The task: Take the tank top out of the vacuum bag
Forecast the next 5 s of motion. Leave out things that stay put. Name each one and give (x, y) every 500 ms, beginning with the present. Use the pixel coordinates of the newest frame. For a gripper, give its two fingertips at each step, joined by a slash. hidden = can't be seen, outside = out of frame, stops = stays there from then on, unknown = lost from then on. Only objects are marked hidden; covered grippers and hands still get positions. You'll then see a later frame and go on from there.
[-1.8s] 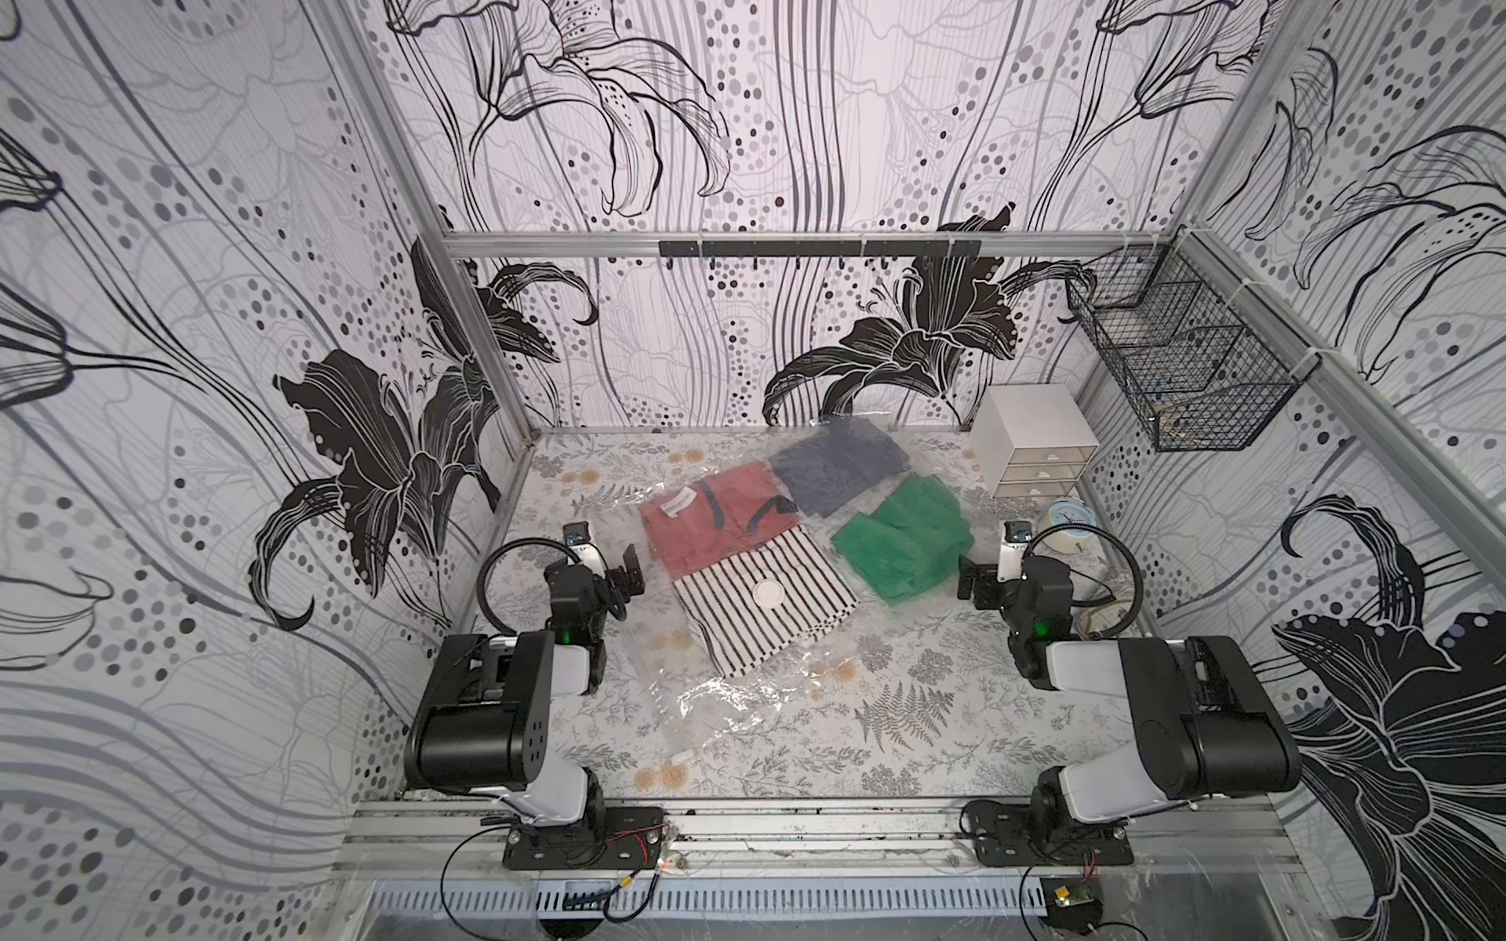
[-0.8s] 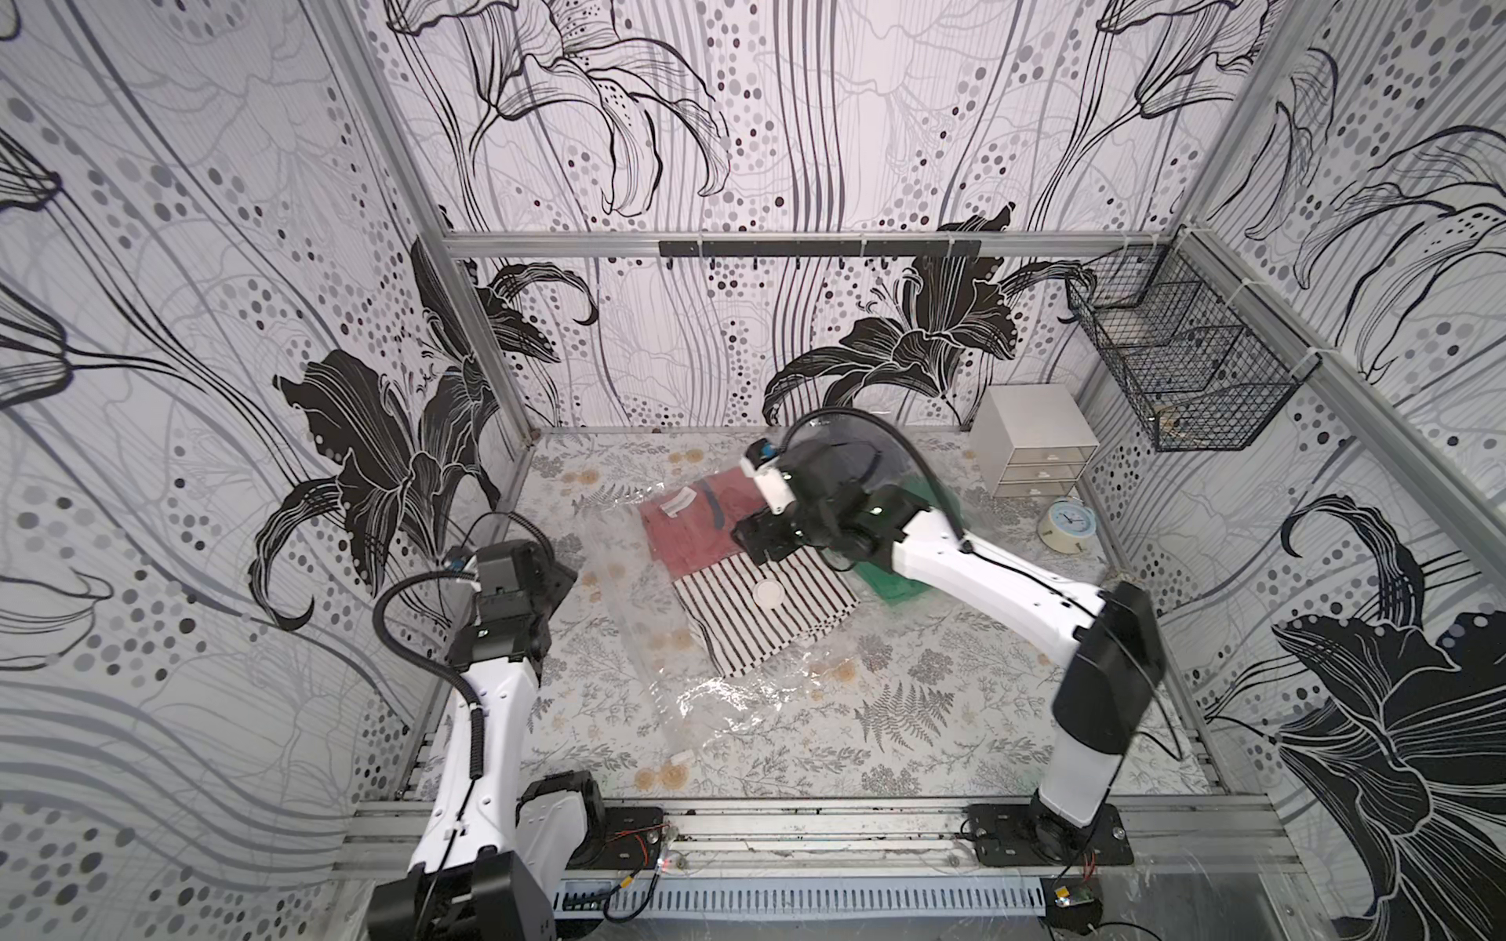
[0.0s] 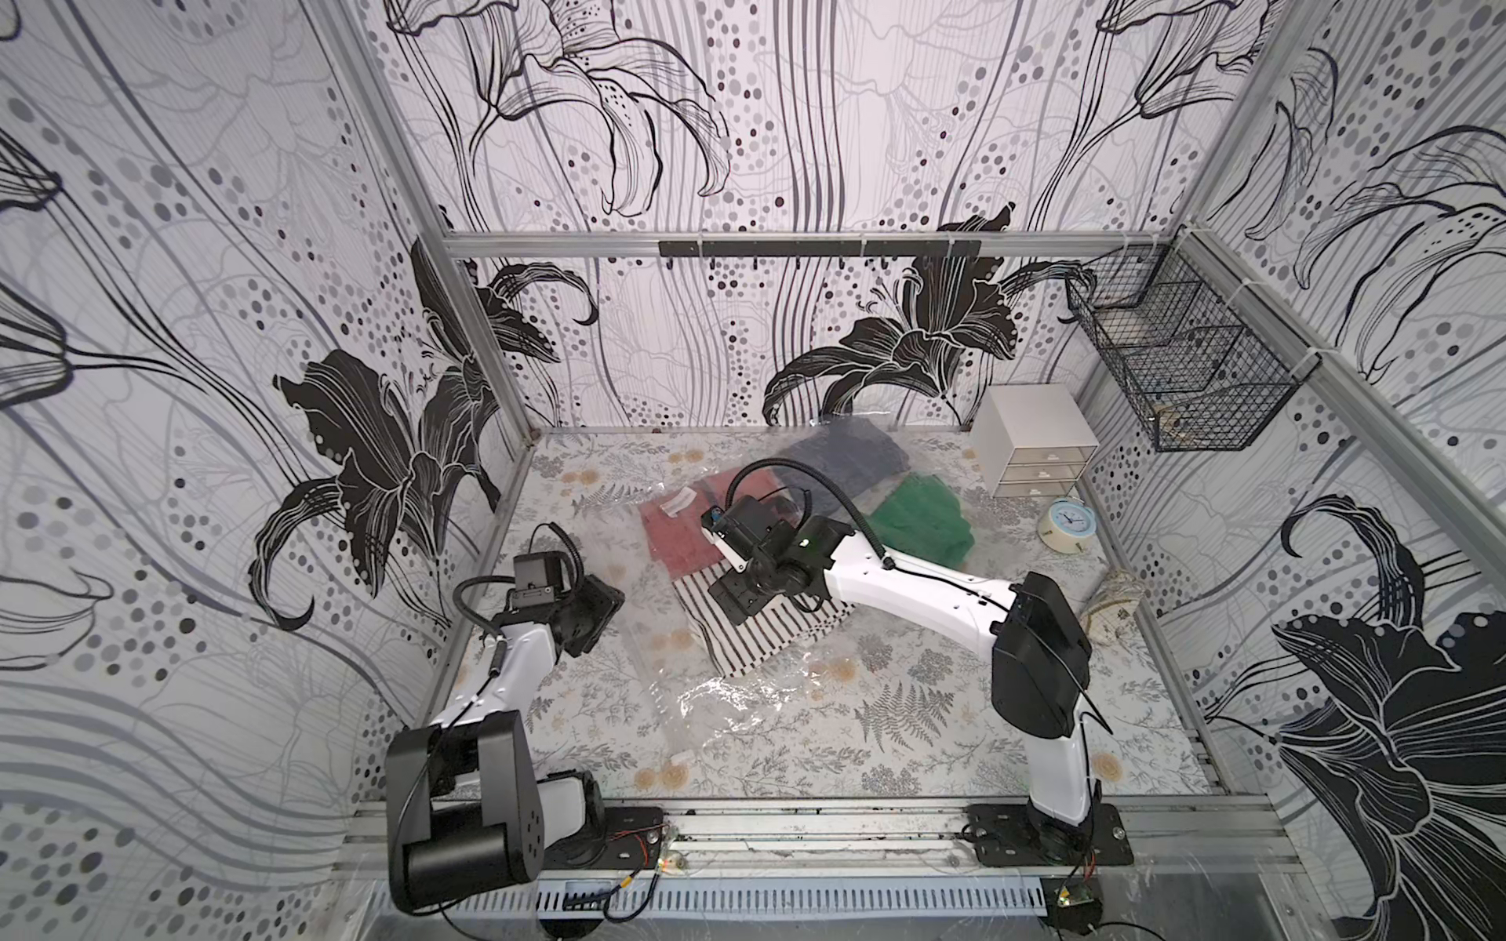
robot's left gripper: (604, 619)/(621, 595) (618, 618)/(624, 611) (617, 592)/(617, 592) (634, 581)/(634, 581) (631, 574)/(631, 574) (629, 574)/(629, 574) (620, 576)/(621, 575) (631, 575)/(641, 564) (555, 575)/(579, 546) (613, 605)/(622, 588) (638, 611)/(648, 592)
robot's right gripper: (723, 600)/(763, 562) (722, 597)/(762, 558) (714, 598)/(755, 561) (635, 638)/(681, 605) (641, 630)/(687, 607) (667, 608)/(668, 607) (670, 594)/(671, 594) (703, 576)/(704, 575) stops

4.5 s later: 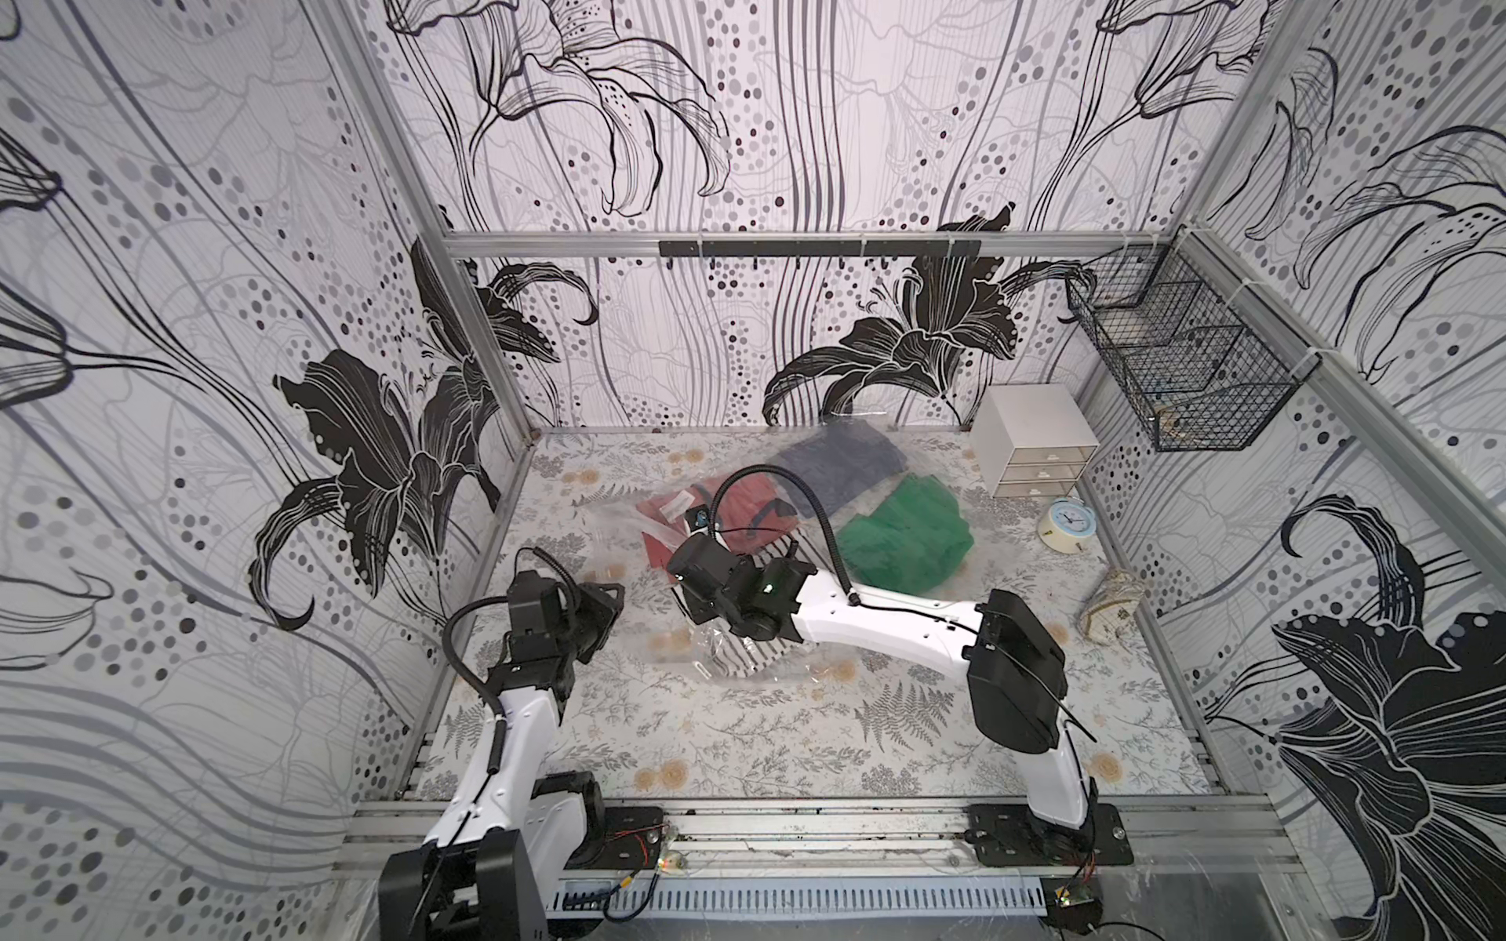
black-and-white striped tank top: (762, 600) (762, 600) (762, 600) (762, 600) (762, 600) (733, 610) (694, 623) (657, 628) (588, 623) (556, 611) (552, 578)
robot's left gripper: (613, 605)/(622, 588) (638, 611)/(648, 592) (657, 620)/(670, 598) (681, 614)/(694, 593) (698, 609)/(701, 605) (676, 609)/(676, 609) (618, 629)/(618, 629) (584, 615)/(584, 615) (521, 601)/(521, 601) (485, 574)/(485, 574) (506, 523)/(506, 523)
robot's right gripper: (707, 574)/(707, 573) (700, 579)/(701, 578) (693, 587)/(694, 586) (692, 588)/(693, 587) (691, 588)/(692, 587) (701, 578)/(702, 577) (692, 593)/(693, 593) (689, 596)/(690, 596) (690, 602)/(691, 602) (710, 597)/(711, 596) (728, 589)/(728, 589)

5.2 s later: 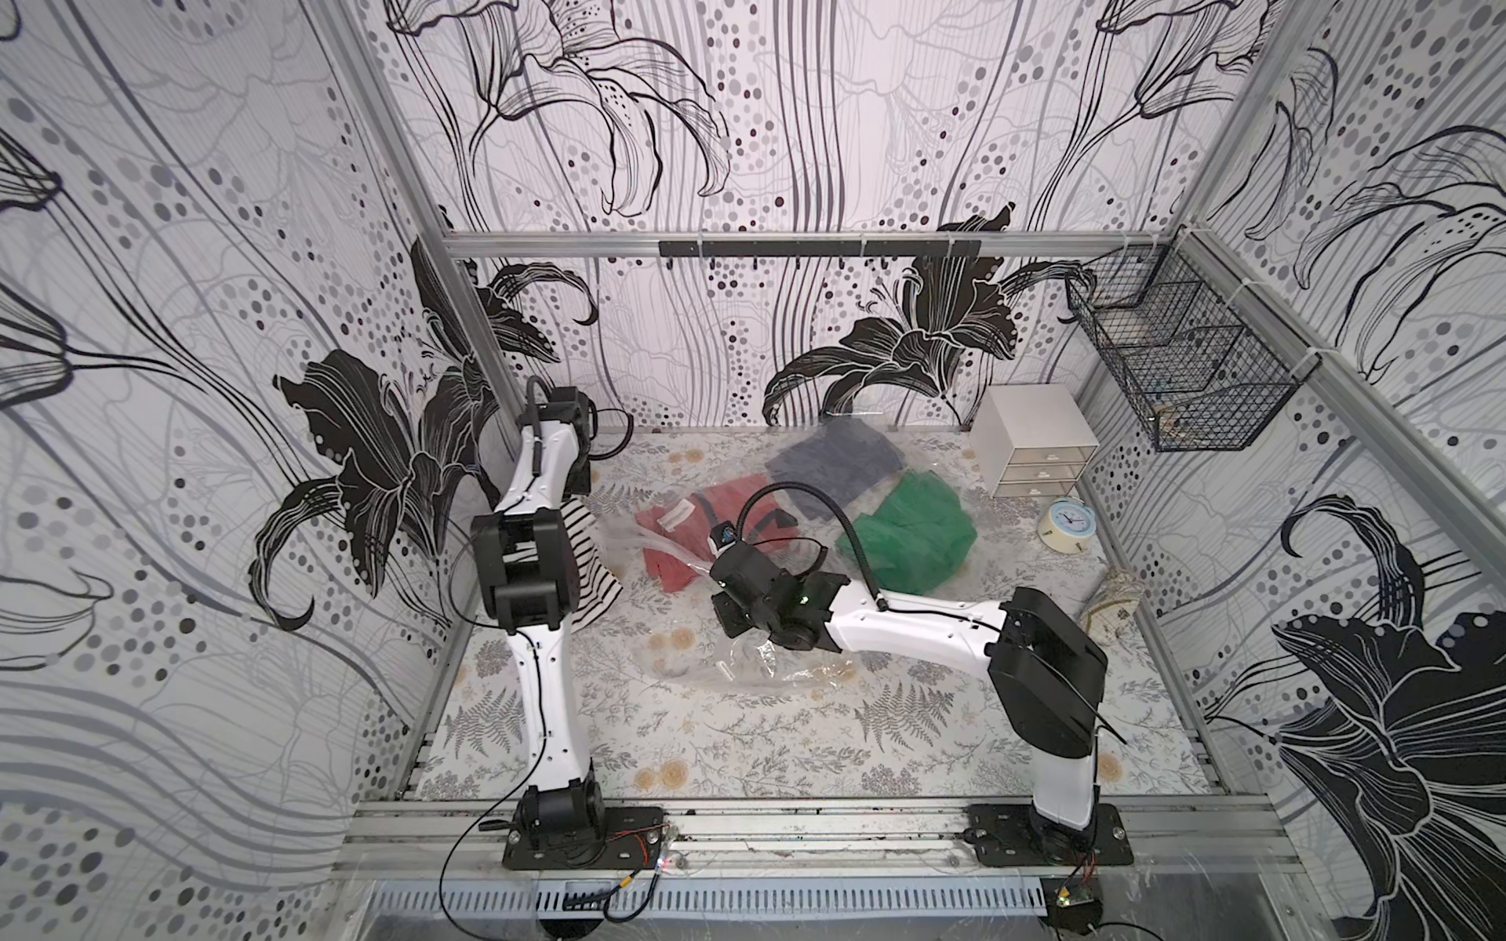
black-and-white striped tank top: (553, 562) (551, 503) (600, 470) stops
robot's left gripper: (536, 502)/(536, 502) (552, 474)/(552, 474) (595, 427)/(595, 427) (555, 417)/(601, 434) (580, 484)/(580, 484) (541, 561)/(548, 554) (630, 592)/(636, 585) (630, 578)/(645, 562) (632, 578)/(653, 557) (641, 566)/(663, 545) (674, 549)/(681, 543)

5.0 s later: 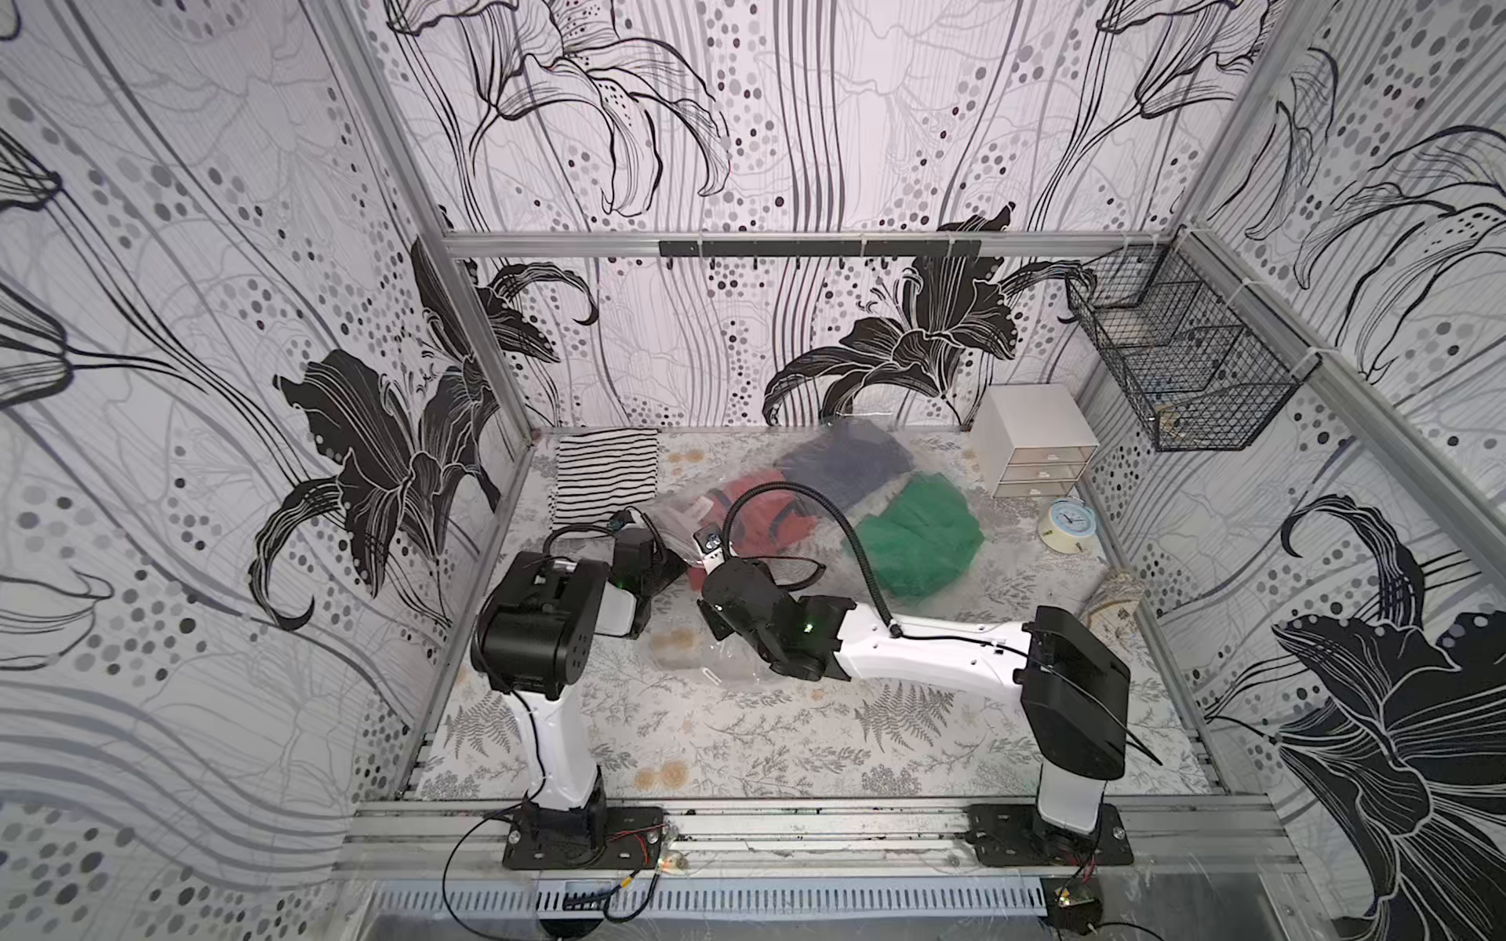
clear plastic vacuum bag: (798, 553) (817, 550) (826, 549) stops
red tank top: (739, 529) (765, 527) (754, 536) (720, 553) (687, 569) (636, 593) (583, 618) (562, 621) stops
robot's left gripper: (676, 550)/(681, 546) (706, 547)/(706, 547) (710, 537)/(710, 537) (678, 553)/(678, 552) (631, 569)/(631, 569) (559, 626)/(560, 626) (501, 612)/(501, 612) (489, 601)/(489, 600) (465, 604)/(503, 575) (527, 608)/(545, 595) (535, 618)/(551, 608)
robot's right gripper: (714, 574)/(715, 573) (751, 562)/(752, 562) (764, 557)/(765, 556) (770, 558)/(771, 558) (776, 555)/(777, 555) (776, 555)/(777, 554) (777, 555)/(778, 555) (780, 553)/(780, 553) (780, 550)/(781, 550) (783, 550)/(784, 549) (805, 537)/(806, 537)

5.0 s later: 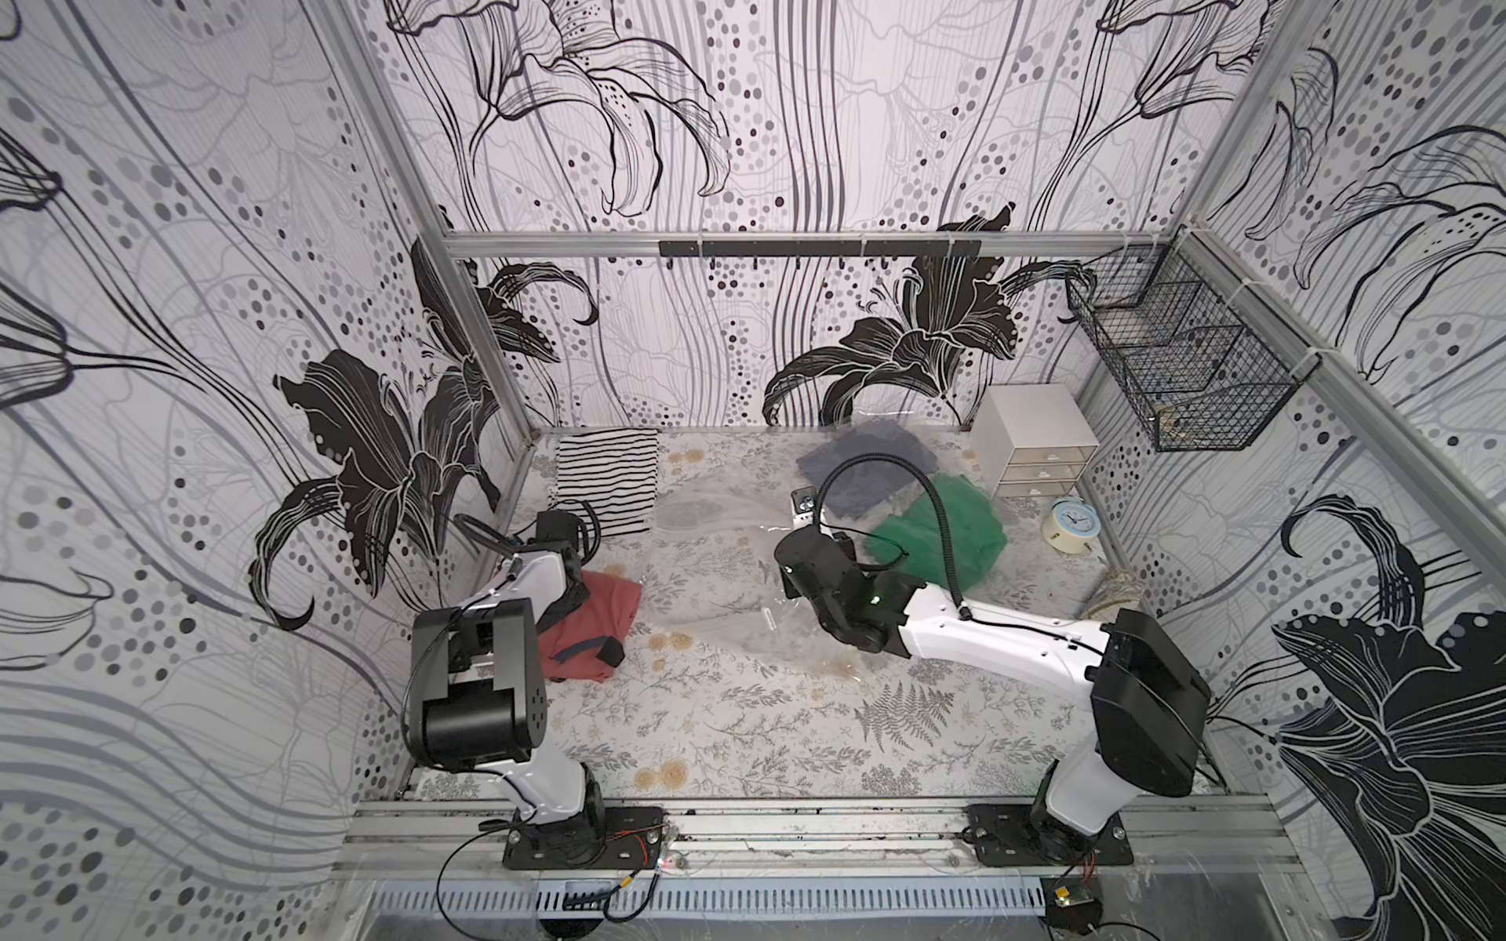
red tank top: (560, 623) (564, 623) (563, 623) (562, 623) (561, 622) (558, 597) (559, 581) stops
robot's left gripper: (535, 619)/(551, 609) (534, 618)/(549, 608) (499, 610)/(520, 587) (522, 678)/(545, 650) (559, 666)/(576, 641) (560, 640)/(576, 618) (580, 610)/(594, 589) (555, 602)/(577, 571) (614, 580)/(629, 566) (690, 583)/(701, 573) (748, 577)/(755, 569)
robot's right gripper: (803, 538)/(804, 538) (831, 517)/(832, 517) (836, 514)/(837, 514) (837, 520)/(838, 520) (838, 519)/(840, 519) (841, 519)/(841, 519) (841, 519)/(841, 519) (819, 526)/(820, 525) (761, 560)/(762, 560) (743, 565)/(744, 565) (739, 568)/(740, 568)

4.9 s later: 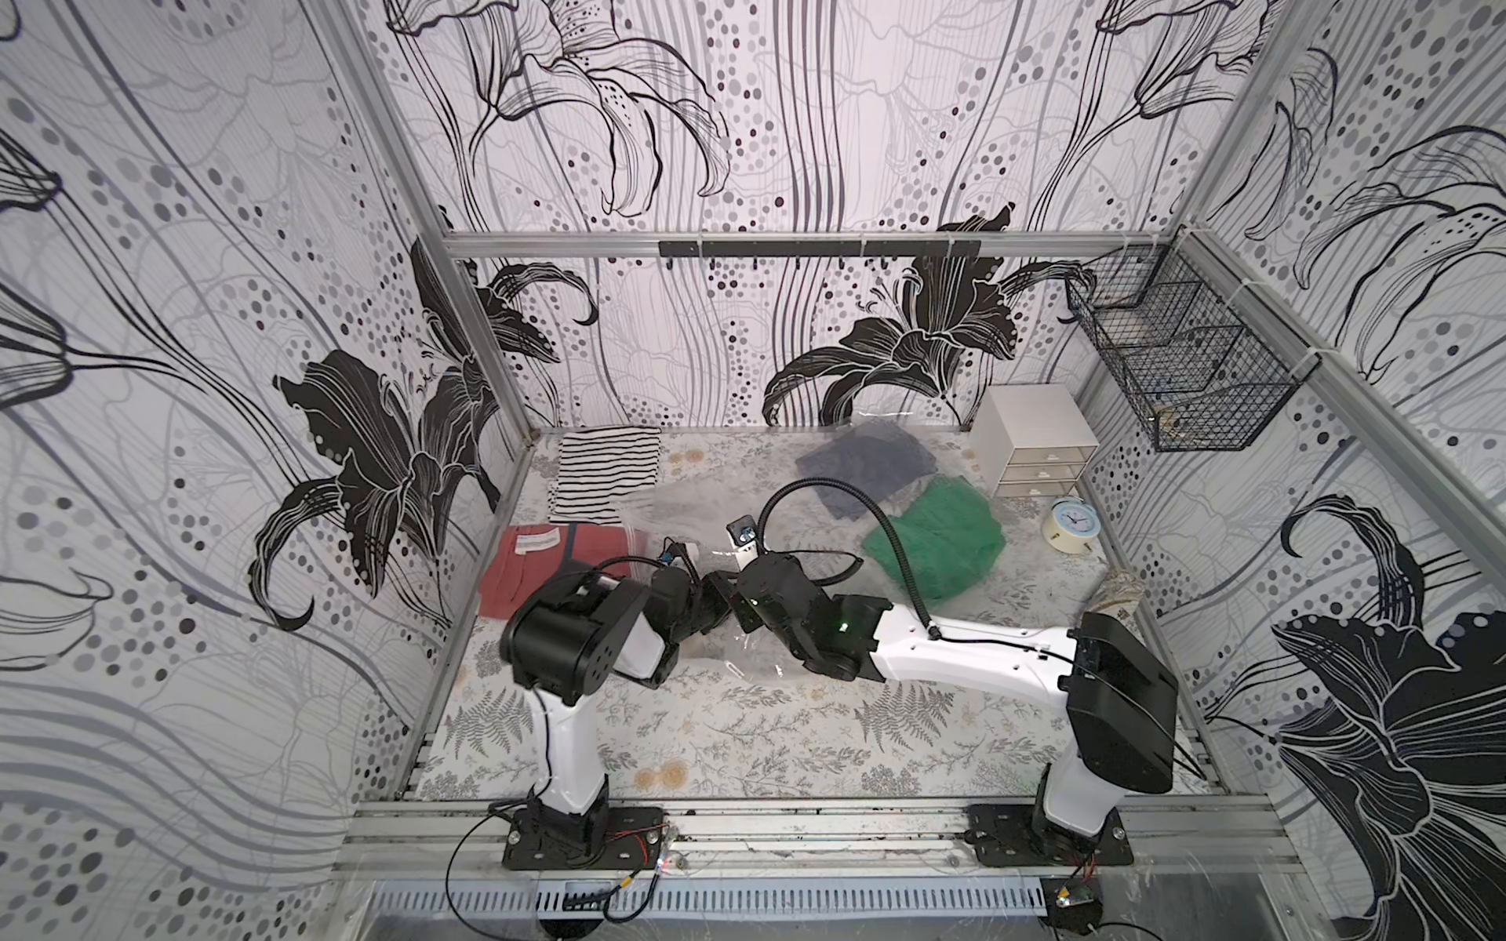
robot's left gripper: (740, 584)/(747, 576) (768, 556)/(777, 547) (794, 544)/(804, 536) (825, 558)/(836, 548) (846, 553)/(858, 543) (841, 554)/(852, 545) (858, 543)/(870, 533) (875, 538)/(890, 525) (887, 541)/(891, 537) (891, 539)/(891, 539) (880, 548)/(880, 548)
robot's right gripper: (742, 566)/(743, 565) (726, 574)/(726, 574) (721, 574)/(721, 574) (728, 572)/(729, 572) (745, 564)/(746, 564) (740, 568)/(740, 568) (753, 562)/(753, 562) stops

